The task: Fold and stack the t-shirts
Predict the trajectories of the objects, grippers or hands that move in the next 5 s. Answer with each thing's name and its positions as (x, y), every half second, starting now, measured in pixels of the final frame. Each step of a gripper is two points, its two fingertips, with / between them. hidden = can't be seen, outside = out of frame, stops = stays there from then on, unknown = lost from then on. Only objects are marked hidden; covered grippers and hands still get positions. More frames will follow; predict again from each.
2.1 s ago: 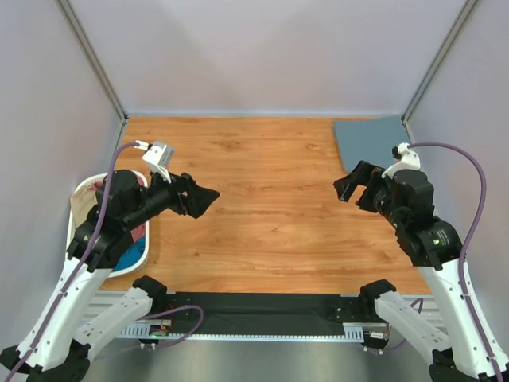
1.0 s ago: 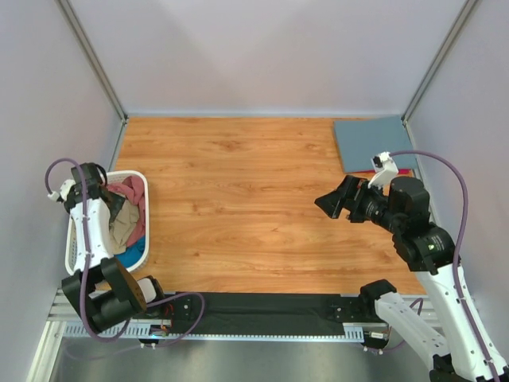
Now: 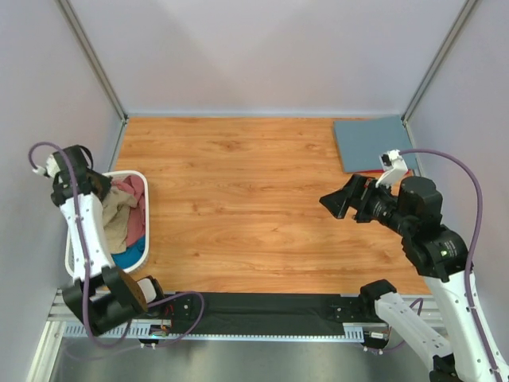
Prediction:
tan t-shirt: (107, 216) (148, 176) (241, 215) (274, 229) (274, 229) (275, 226) (267, 219) (266, 217) (266, 217) (266, 220) (266, 229)
robot's left gripper: (106, 188)/(106, 188) (143, 120)/(143, 120) (227, 201)/(235, 198) (211, 233)/(228, 229) (212, 244)/(228, 240) (223, 221)/(223, 221) (210, 184)/(219, 183) (232, 229)/(242, 233) (248, 247)/(259, 253) (238, 245)/(238, 245) (192, 204)/(192, 204)
robot's right gripper: (321, 198)/(344, 199) (326, 198)/(350, 200) (318, 203)/(342, 207) (308, 214)/(329, 223) (306, 204)/(328, 209) (318, 203)/(321, 204) (329, 196)/(329, 196) (315, 227)/(324, 231) (316, 240)/(326, 246) (326, 238)/(326, 238) (346, 205)/(346, 205)

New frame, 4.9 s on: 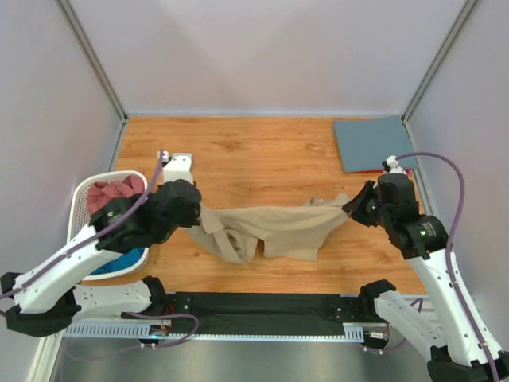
tan t-shirt: (266, 228) (263, 243) (262, 247) (261, 247) (261, 247) (261, 247) (261, 247) (261, 246) (260, 246) (258, 239) (253, 227)
robot's left gripper: (198, 206)/(198, 206) (188, 211)/(188, 211) (182, 192)/(191, 191) (194, 205)/(208, 203) (203, 209)/(215, 208) (202, 210)/(215, 208) (202, 210)/(214, 208) (197, 212)/(211, 210) (195, 214)/(209, 210) (198, 215)/(207, 212) (190, 189)/(190, 189)
robot's right gripper: (344, 207)/(344, 207) (322, 198)/(322, 198) (308, 179)/(317, 181) (327, 222)/(342, 230) (330, 262)/(340, 270) (333, 265)/(343, 272) (341, 268)/(348, 273) (346, 264)/(346, 264) (340, 243)/(340, 243) (336, 241)/(336, 241) (342, 209)/(342, 209)

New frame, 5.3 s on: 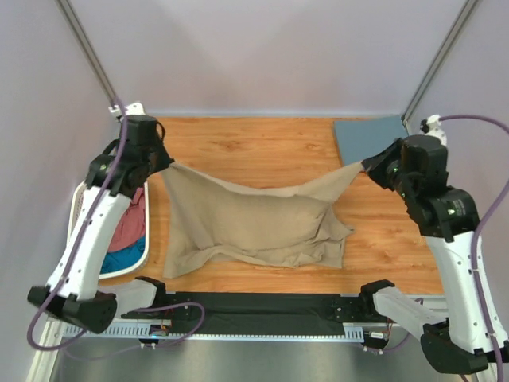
tan t-shirt: (251, 221) (290, 210) (298, 177) (300, 139) (302, 104) (285, 193) (267, 205) (288, 112) (268, 152) (256, 189) (256, 197)
robot's left gripper: (165, 157)/(165, 157) (130, 162)/(130, 162) (138, 170)/(138, 170) (149, 94)/(149, 94) (126, 96)/(126, 96) (102, 149)/(102, 149) (153, 104)/(153, 104) (134, 71)/(134, 71) (165, 190)/(165, 190) (169, 224)/(169, 224) (169, 228)/(169, 228)
robot's right gripper: (365, 162)/(365, 162) (417, 152)/(417, 152) (433, 151)/(433, 151) (369, 50)/(369, 50) (430, 24)/(430, 24) (470, 134)/(470, 134) (364, 59)/(364, 59) (407, 32)/(407, 32) (362, 178)/(362, 178) (355, 227)/(355, 227) (364, 237)/(364, 237)

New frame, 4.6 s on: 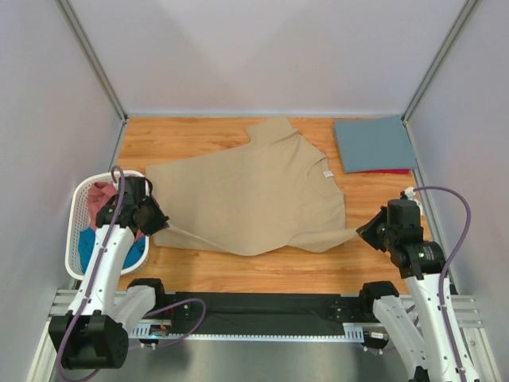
tan t-shirt: (254, 197) (256, 197) (258, 197) (252, 191) (250, 188) (249, 187) (248, 188) (248, 188) (250, 190) (254, 193) (256, 195)
robot's left gripper: (167, 225)/(167, 225) (172, 228)/(172, 228) (170, 232)/(170, 232) (159, 230)/(159, 230) (158, 229)/(158, 229) (158, 221)/(158, 221) (153, 230)/(159, 226) (164, 215)/(178, 208) (186, 211)/(200, 206) (187, 213)/(200, 207) (192, 215)/(205, 210)
robot's right gripper: (359, 230)/(359, 230) (370, 239)/(370, 239) (365, 225)/(365, 225) (346, 175)/(346, 175) (329, 154)/(329, 154) (321, 152)/(321, 152) (316, 149)/(317, 149) (324, 162)/(331, 164) (337, 207)/(342, 208) (343, 223)/(348, 225) (344, 231)/(349, 234)

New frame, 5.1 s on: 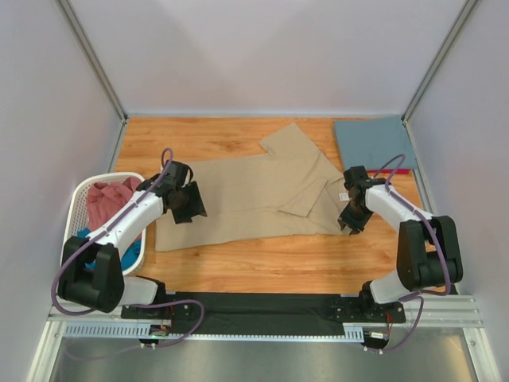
tan t-shirt: (256, 196) (257, 196) (258, 197) (258, 197) (258, 197) (265, 200) stops
robot's left gripper: (193, 220)/(206, 215) (190, 235)/(203, 229) (189, 234)/(202, 229) (191, 234)/(204, 229) (191, 234)/(204, 229) (196, 233)/(210, 229) (197, 212)/(212, 207) (193, 206)/(210, 203) (191, 205)/(207, 202) (188, 206)/(205, 203) (187, 204)/(203, 201)
robot's right gripper: (344, 229)/(350, 233) (352, 228)/(358, 231) (361, 230)/(364, 233) (356, 225)/(361, 229) (348, 227)/(353, 230) (360, 236)/(363, 239) (349, 213)/(356, 220) (318, 214)/(325, 222) (314, 214)/(321, 221) (312, 207)/(312, 207) (301, 191)/(301, 191)

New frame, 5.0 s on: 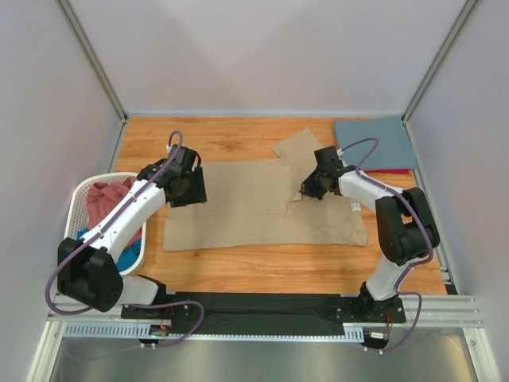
robot's left gripper: (187, 204)/(203, 201) (188, 203)/(205, 200) (195, 202)/(211, 199) (194, 196)/(209, 193) (193, 199)/(207, 196) stops
robot's right gripper: (301, 191)/(301, 191) (290, 185)/(291, 186) (302, 182)/(308, 185) (336, 198)/(343, 201) (335, 196)/(341, 198) (337, 196)/(337, 196) (342, 198)/(343, 198) (338, 200)/(344, 203) (341, 209)/(347, 212) (345, 214)/(346, 214) (352, 217)/(352, 217)

